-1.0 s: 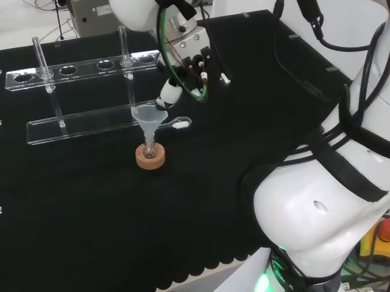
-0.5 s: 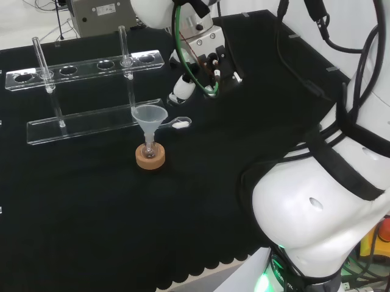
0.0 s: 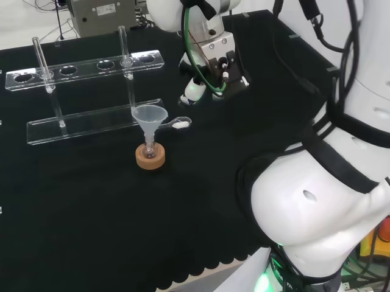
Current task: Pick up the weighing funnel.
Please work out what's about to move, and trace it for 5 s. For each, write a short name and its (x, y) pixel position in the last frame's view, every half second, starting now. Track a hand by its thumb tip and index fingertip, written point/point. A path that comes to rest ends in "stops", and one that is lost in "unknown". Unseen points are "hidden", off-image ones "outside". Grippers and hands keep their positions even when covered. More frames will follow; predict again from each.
glass weighing funnel with white powder: (176, 123) (176, 123) (176, 123) (176, 123) (176, 123) (175, 123) (175, 122) (174, 122) (174, 122) (176, 117) (183, 109)
white and black robot hand: (183, 104)/(198, 89) (190, 110)/(204, 95) (194, 115)/(207, 101) (193, 123)/(203, 109) (189, 126)/(198, 112) (186, 128)/(192, 114) (182, 130)/(187, 117) (180, 131)/(185, 117) (181, 131)/(185, 117) (183, 127)/(186, 113) (191, 119)/(194, 105)

